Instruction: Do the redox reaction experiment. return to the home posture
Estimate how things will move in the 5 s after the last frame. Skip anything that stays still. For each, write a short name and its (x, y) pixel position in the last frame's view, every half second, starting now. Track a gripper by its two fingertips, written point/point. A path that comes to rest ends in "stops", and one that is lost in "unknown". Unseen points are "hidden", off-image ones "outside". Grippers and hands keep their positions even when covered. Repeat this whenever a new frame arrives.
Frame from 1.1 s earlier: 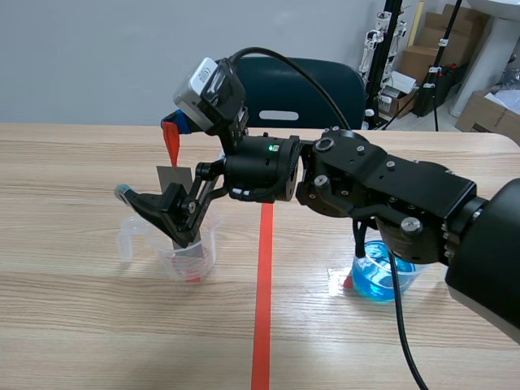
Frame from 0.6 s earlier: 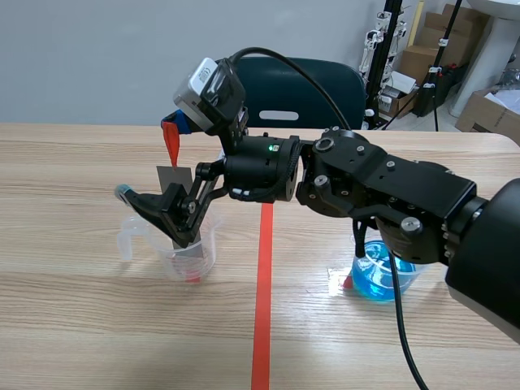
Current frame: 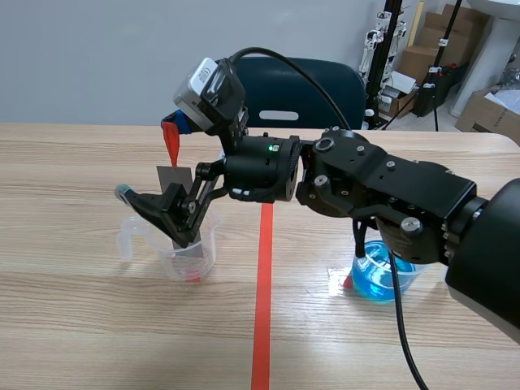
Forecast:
robot's left gripper: outside outside outside outside outside/(54, 252) (7, 201)/(83, 259) (10, 189)/(88, 248) (11, 190)/(90, 250) (22, 215)/(97, 275) (18, 224)/(92, 283) (18, 224)/(92, 283)
robot's right gripper: (129, 181)/(173, 123) (137, 155)/(184, 102) (152, 121)/(209, 60) (256, 144)/(329, 82) (385, 207)/(462, 136) (426, 297)/(498, 222) (436, 317)/(507, 234) (433, 325)/(503, 236) stops

